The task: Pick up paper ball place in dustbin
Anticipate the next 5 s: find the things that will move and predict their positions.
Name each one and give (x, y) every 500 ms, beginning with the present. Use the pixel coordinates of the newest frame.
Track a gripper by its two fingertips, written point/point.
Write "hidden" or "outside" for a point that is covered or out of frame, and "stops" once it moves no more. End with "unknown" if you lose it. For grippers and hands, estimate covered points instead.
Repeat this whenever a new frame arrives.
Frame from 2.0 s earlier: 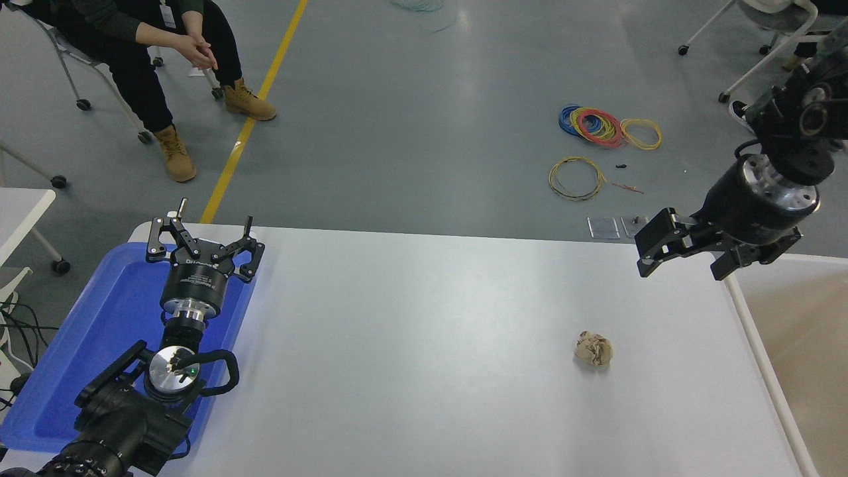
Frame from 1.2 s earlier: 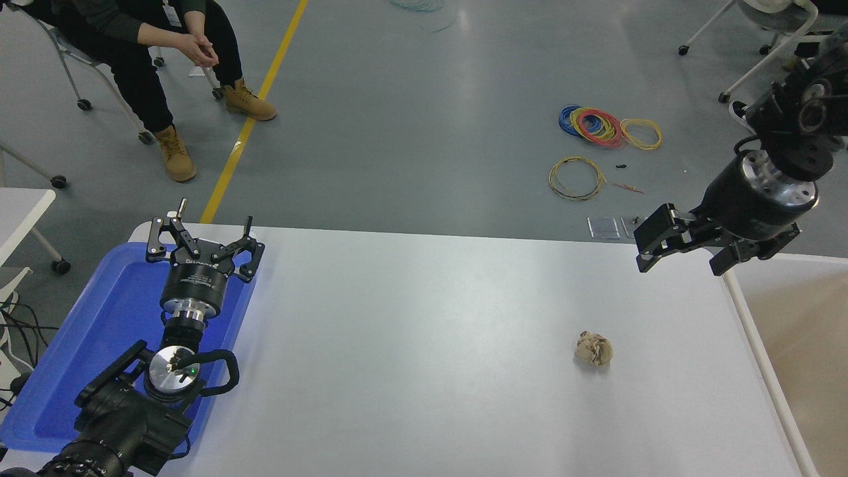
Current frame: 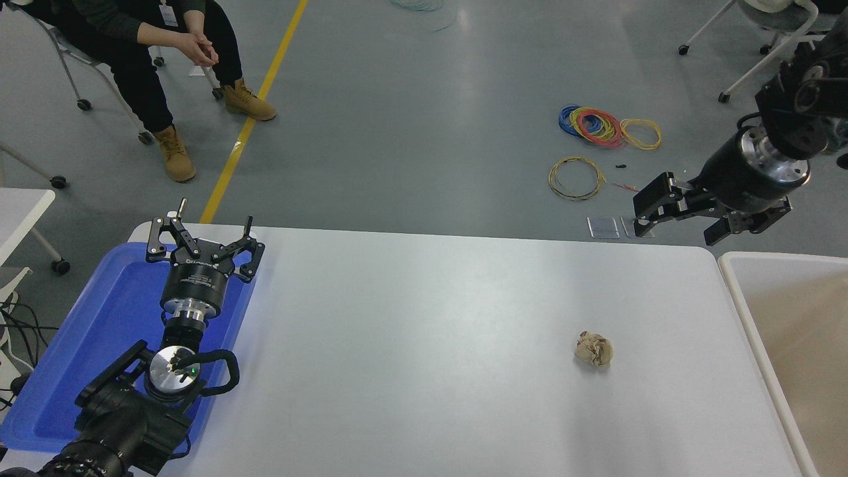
crumpled brown paper ball: (594, 350) (594, 350) (594, 350) (594, 350) (594, 350) (594, 350) (594, 350) (593, 350) (600, 336) (634, 294) (678, 249)
robot's right gripper: (642, 231)/(707, 240) (633, 237)/(696, 244) (595, 273)/(652, 274) (572, 299)/(624, 298) (560, 314)/(610, 315) (568, 324)/(617, 325) (569, 333)/(618, 335) (592, 347)/(592, 347) (597, 341)/(597, 341) (633, 295)/(633, 295) (682, 240)/(682, 240)

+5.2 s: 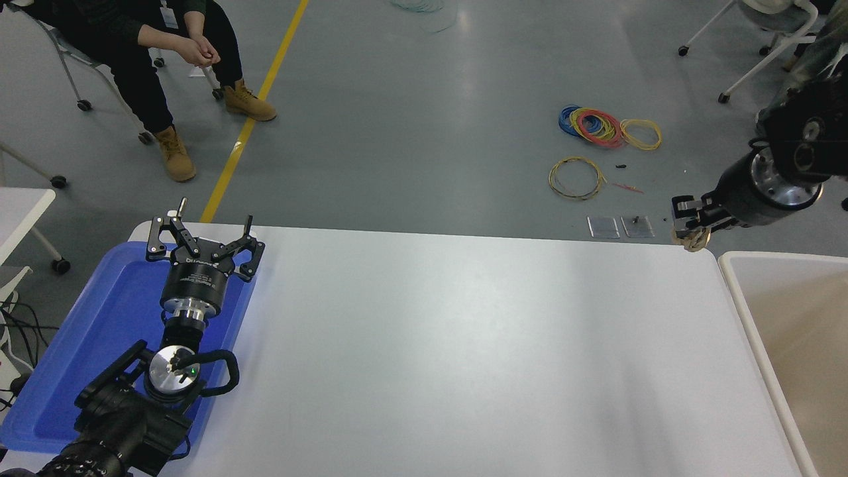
crumpled brown paper ball: (693, 235) (707, 212) (713, 215) (754, 209) hidden hidden hidden (832, 351) (827, 354) hidden hidden
robot's right gripper: (696, 228)/(696, 228) (710, 204)/(710, 204) (715, 207)/(715, 207) (817, 204)/(817, 204) outside outside outside (827, 333)/outside (829, 324)/outside (832, 243)/outside (801, 142)/(795, 195)

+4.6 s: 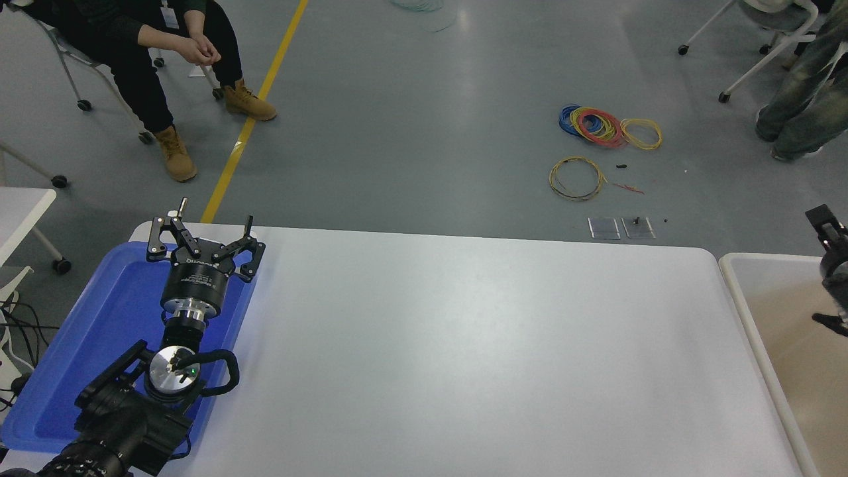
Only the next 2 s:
robot's right gripper: (829, 224)/outside (795, 118)/(780, 172) (777, 51)/(727, 104) (730, 128)/(679, 166) (713, 166)/(663, 199)

